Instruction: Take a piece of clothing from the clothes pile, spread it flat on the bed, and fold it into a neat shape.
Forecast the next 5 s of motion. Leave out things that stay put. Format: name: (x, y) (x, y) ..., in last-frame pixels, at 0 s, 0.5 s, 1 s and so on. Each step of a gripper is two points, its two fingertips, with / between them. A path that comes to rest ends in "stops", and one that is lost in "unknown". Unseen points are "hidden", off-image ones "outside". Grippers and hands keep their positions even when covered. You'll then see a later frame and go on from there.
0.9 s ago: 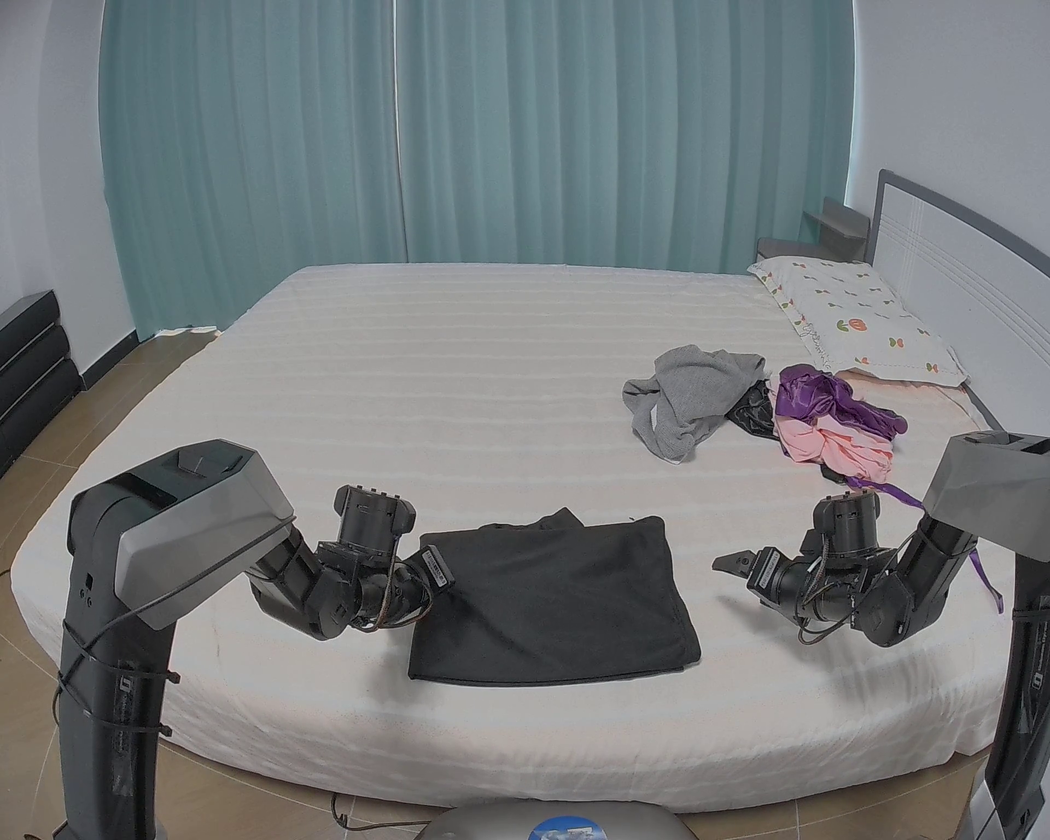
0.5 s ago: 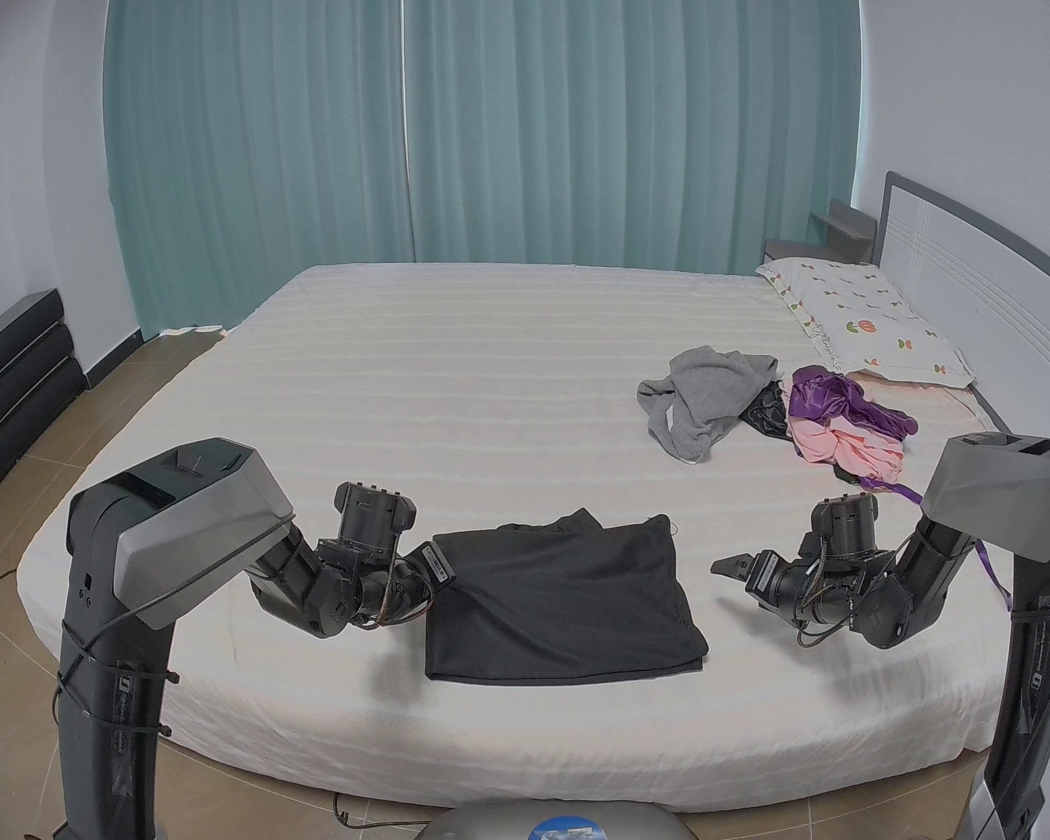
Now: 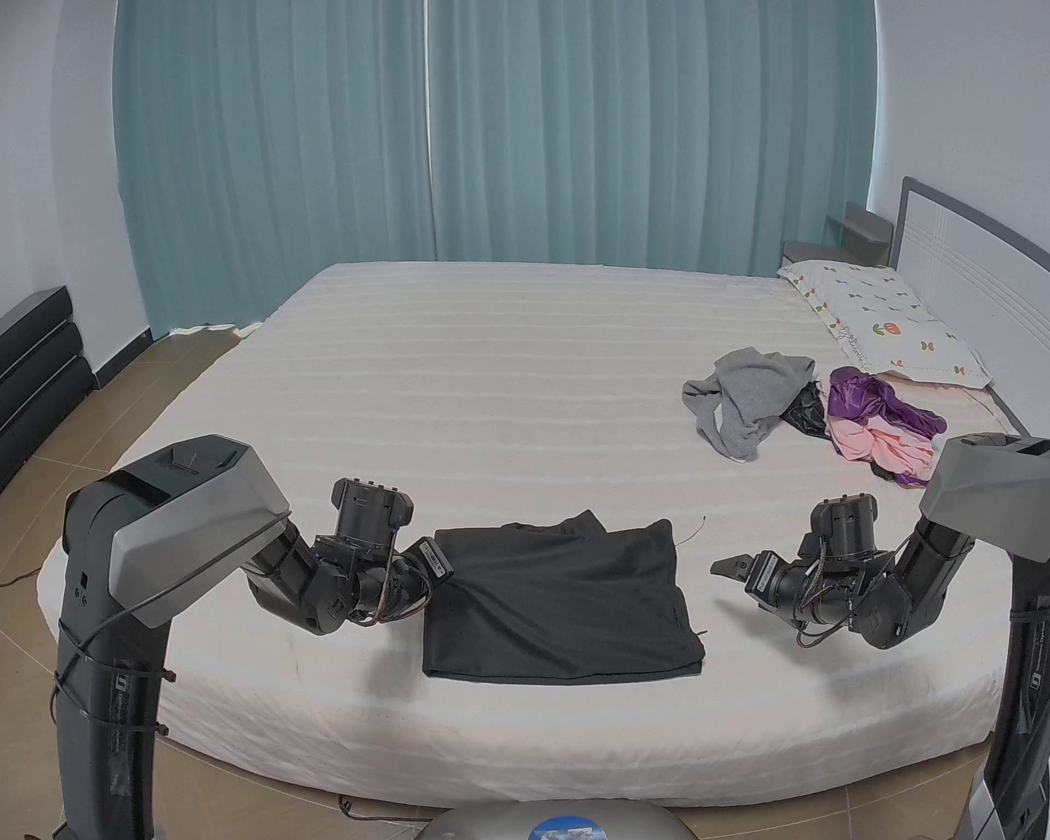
robot's left gripper: (433, 577)/(437, 575) (427, 574)/(430, 571) (427, 569)/(431, 567) (430, 572)/(436, 568) (407, 589)/(460, 549) (405, 592)/(457, 550) (377, 603)/(423, 554) (313, 608)/(356, 551) (222, 530)/(268, 463) (86, 479)/(141, 424) (2, 531)/(54, 506)
robot's right gripper: (714, 570)/(760, 604) (714, 572)/(760, 606) (713, 572)/(760, 606) (713, 574)/(759, 607) (708, 578)/(755, 611) (705, 582)/(753, 614) (708, 586)/(755, 617) (742, 553)/(792, 585) (832, 494)/(883, 526) (934, 506)/(980, 522) (960, 653)/(1010, 622)

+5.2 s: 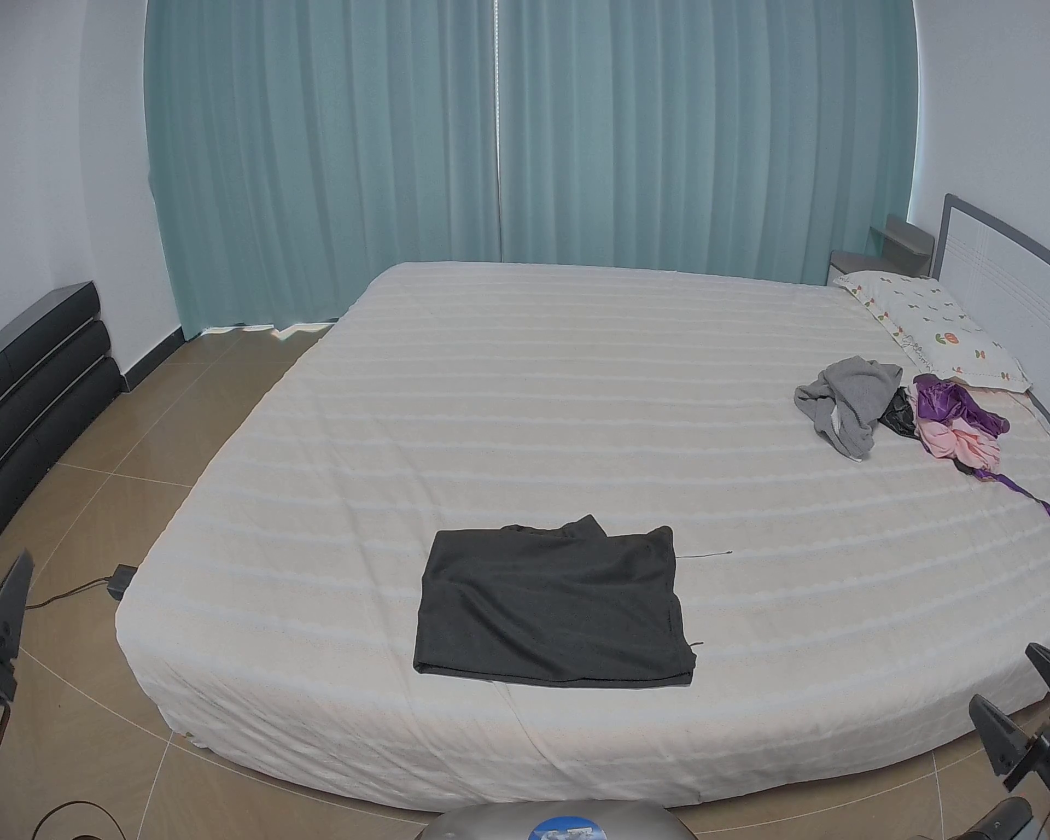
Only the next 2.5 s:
robot's left gripper: outside/(28, 557) outside outside/(20, 658) (40, 687)/(111, 729) (50, 690)/(125, 742) (51, 700)/(123, 739)
robot's right gripper: (974, 695)/(1026, 648) (1026, 696)/outside (988, 706)/outside (984, 709)/(1040, 670) stops

